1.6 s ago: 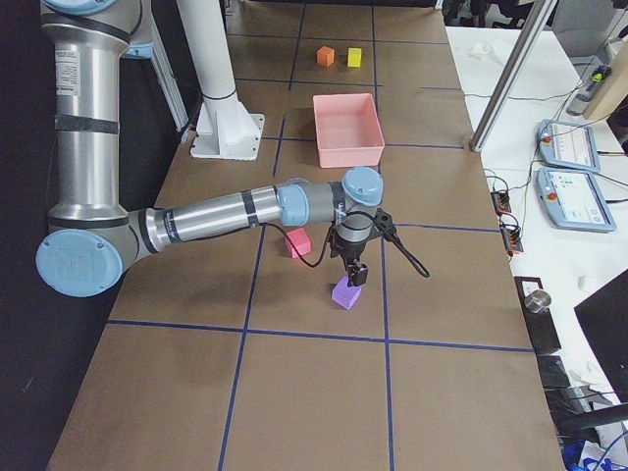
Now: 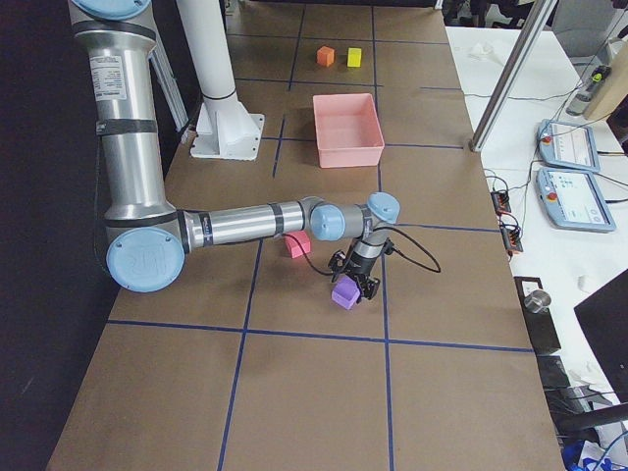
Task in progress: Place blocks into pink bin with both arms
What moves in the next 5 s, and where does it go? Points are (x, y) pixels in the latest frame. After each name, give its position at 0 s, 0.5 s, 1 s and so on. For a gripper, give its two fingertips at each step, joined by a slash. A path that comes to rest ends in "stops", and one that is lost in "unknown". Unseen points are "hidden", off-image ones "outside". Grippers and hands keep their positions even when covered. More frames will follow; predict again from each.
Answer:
purple block: (346, 292) (350, 296) (353, 274) (356, 252) (357, 218) (353, 153) (344, 153) (335, 152) (330, 152) (330, 152) hidden
robot's left gripper: outside outside outside outside outside outside outside outside outside outside (360, 8)/(356, 15)
robot's right gripper: (334, 282)/(357, 301) (340, 290)/(363, 308) (341, 287)/(364, 304) (345, 279)/(359, 290) (355, 207)/(365, 220) (349, 138)/(351, 150) (331, 120)/(331, 130) (331, 117)/(331, 133) (340, 122)/(342, 139) (357, 140)/(364, 159) (366, 184)/(381, 206)

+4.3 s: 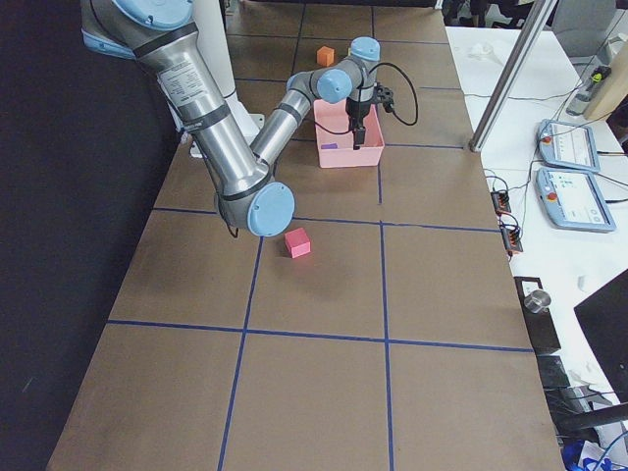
yellow block: hidden hidden (354, 57) (354, 57) (354, 57) (359, 58) (368, 60) (367, 69) (344, 100) (329, 120) (328, 121)
robot's left gripper: outside (362, 1)/(356, 8) (359, 25)/(356, 33) (356, 45)/(356, 54) (353, 54)/(353, 62) (356, 59)/(355, 65) (368, 60)/(367, 65) (365, 72)/(366, 77) (340, 97)/(342, 104) (335, 98)/(338, 110) (335, 98)/(338, 110)
robot's right gripper: (351, 131)/(355, 149) (365, 166)/(377, 186) (361, 222)/(380, 247) (343, 256)/(364, 284) (340, 260)/(360, 288) (338, 261)/(358, 289) (334, 262)/(352, 290) (333, 256)/(350, 286) (333, 231)/(345, 260) (320, 215)/(329, 241) (298, 220)/(305, 243)

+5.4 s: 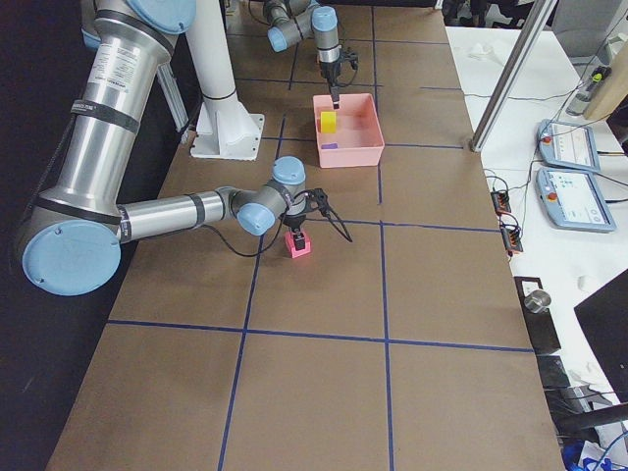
red block: (297, 242) (297, 242) (301, 234) (313, 207) (328, 167) (343, 125) (349, 121) (353, 125) (356, 130) stops
robot's left gripper: (335, 98)/(338, 109) (334, 97)/(337, 109) (334, 96)/(337, 108) (337, 83)/(334, 95) (342, 61)/(334, 72) (340, 48)/(330, 59) (335, 46)/(324, 56) (333, 46)/(322, 55) (333, 48)/(323, 58) (331, 51)/(322, 60) (326, 59)/(320, 65)
robot's right gripper: (292, 226)/(299, 248) (292, 232)/(299, 254) (291, 234)/(296, 248) (304, 206)/(308, 220) (326, 151)/(328, 163) (340, 116)/(340, 127) (346, 105)/(343, 120) (346, 105)/(343, 121) (345, 110)/(342, 125) stops

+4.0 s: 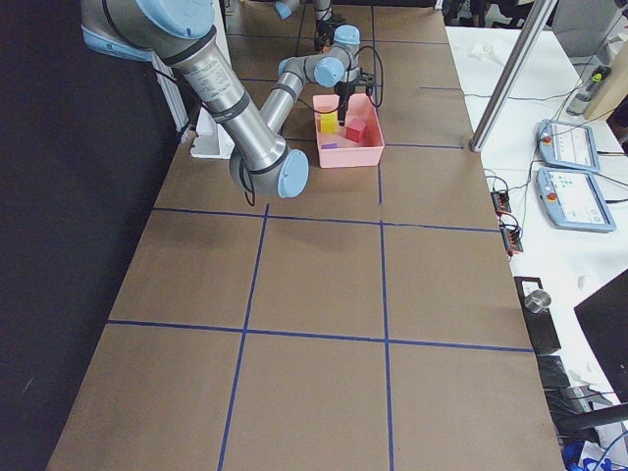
orange block: (325, 56) hidden hidden hidden hidden hidden hidden hidden (343, 113) stops
robot's left gripper: (333, 48)/(323, 58) (332, 50)/(322, 60) (326, 59)/(319, 65) (335, 56)/(330, 61) (353, 56)/(350, 62) (355, 70)/(355, 77) (348, 91)/(349, 99) (354, 76)/(352, 88) (367, 47)/(361, 57) (370, 11)/(363, 20) outside
robot's right gripper: (345, 110)/(342, 125) (345, 112)/(342, 127) (345, 112)/(341, 128) (345, 110)/(343, 126) (348, 117)/(348, 134) (357, 132)/(361, 151) (357, 147)/(364, 166) (356, 158)/(364, 178) (348, 198)/(360, 220) (325, 260)/(338, 289) (303, 305)/(307, 341)

